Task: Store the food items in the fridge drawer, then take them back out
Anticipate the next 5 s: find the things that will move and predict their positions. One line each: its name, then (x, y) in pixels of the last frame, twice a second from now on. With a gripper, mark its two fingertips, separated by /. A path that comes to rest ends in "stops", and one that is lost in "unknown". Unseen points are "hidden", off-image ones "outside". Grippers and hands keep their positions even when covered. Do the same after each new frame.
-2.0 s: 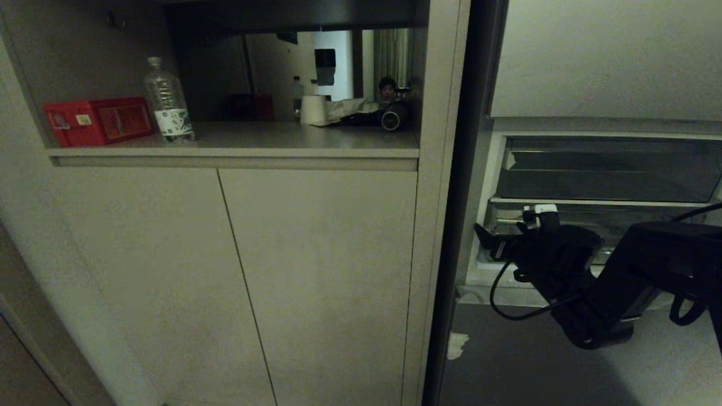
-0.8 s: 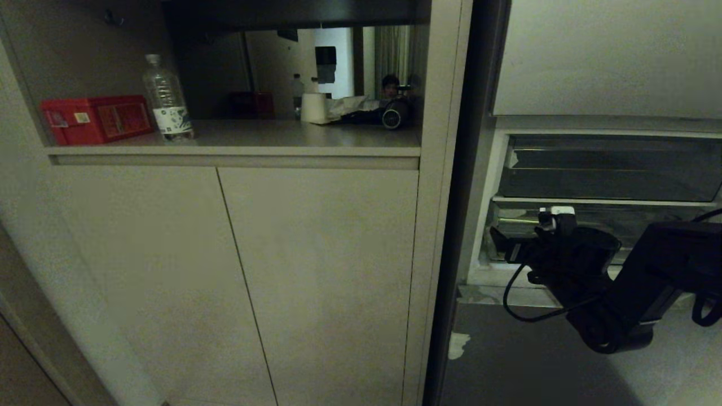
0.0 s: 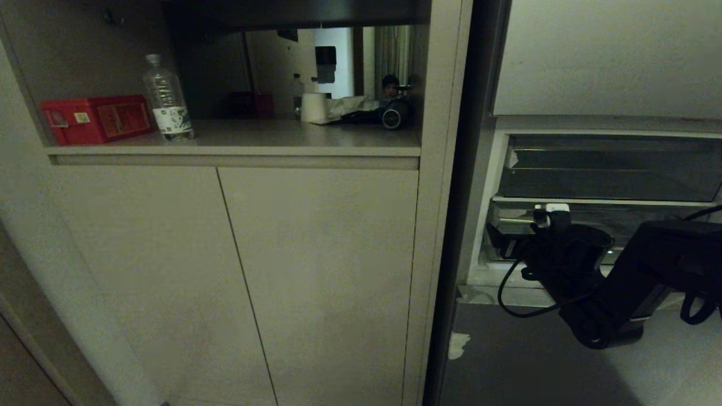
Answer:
robot's right gripper: (489, 221)/(532, 221) (495, 221)/(539, 223) (497, 222)/(542, 225) (500, 222)/(545, 225) (503, 222)/(548, 226) (504, 223)/(550, 227) (506, 223)/(552, 227) (502, 222)/(549, 225) (496, 220)/(542, 223) (490, 217)/(536, 220) (487, 220)/(532, 222)

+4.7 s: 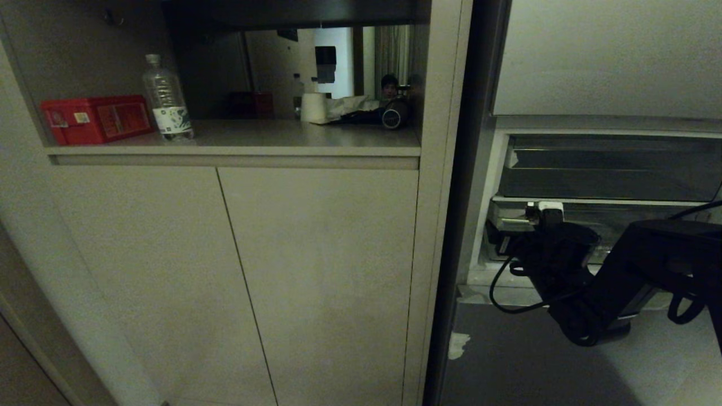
robot's right gripper: (488, 217)/(533, 220) (486, 219)/(531, 221) (485, 218)/(529, 220) (487, 219)/(531, 221) (492, 220)/(536, 223) (497, 221)/(542, 225) (491, 221)/(536, 224) (488, 220)/(532, 222) (486, 219)/(530, 221) (491, 219)/(524, 221) (493, 221)/(495, 221)

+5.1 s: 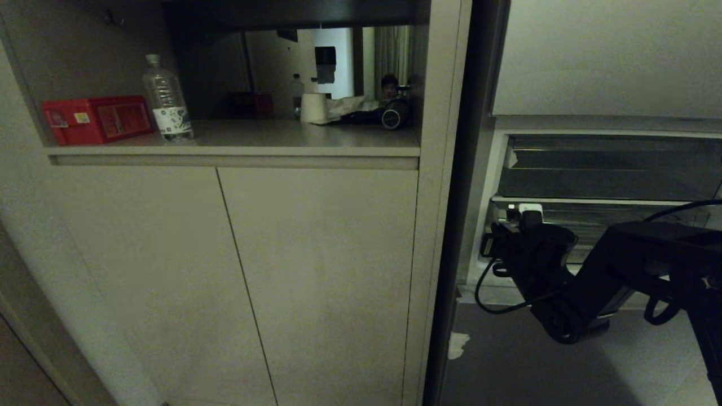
clear plastic fridge drawer: (598, 235) (598, 235) (601, 238) (604, 242) (608, 245) (611, 248) stops
robot's right gripper: (490, 222)/(492, 222) (490, 224)/(491, 224) (497, 233)/(499, 233) (507, 254)/(508, 255) (516, 260)/(518, 261) (522, 264)/(523, 264) (517, 272)/(540, 273) (517, 256)/(559, 257) (546, 188)/(600, 191) (568, 195)/(627, 195) (560, 193)/(613, 192)

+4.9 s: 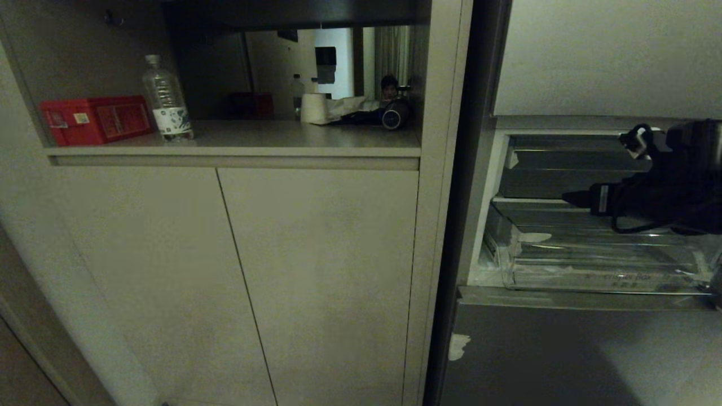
clear plastic fridge drawer: (613, 249) (613, 249) (613, 249) (616, 253) (623, 261) (631, 270) (640, 281) stops
robot's right gripper: (561, 192)/(615, 192) (551, 197)/(601, 196) (545, 213)/(592, 212) (555, 226)/(603, 226) (584, 242)/(638, 241) (597, 262)/(654, 260) (607, 278)/(667, 276) (616, 284)/(679, 281) (604, 259)/(662, 258) (589, 241)/(643, 242) (618, 242)/(674, 242)

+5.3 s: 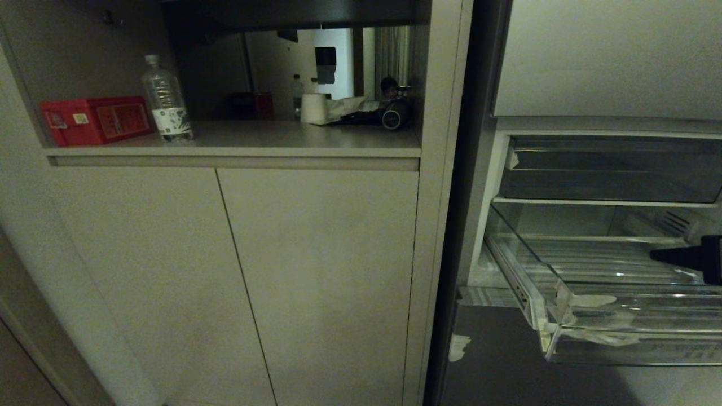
clear plastic fridge drawer: (642, 283) (642, 283) (642, 283) (631, 281) (569, 269) (467, 262) (365, 255) (259, 263) (153, 291) (67, 319) (11, 335)
robot's right gripper: (647, 246)/(683, 246) outside outside outside stops

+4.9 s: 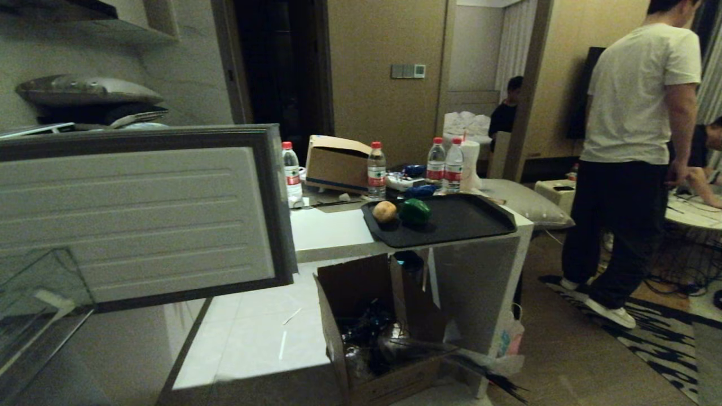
robot's left gripper: outside outside outside outside outside outside outside outside (69, 381)/(71, 384) (203, 302)/(205, 304) (251, 301)/(253, 303)

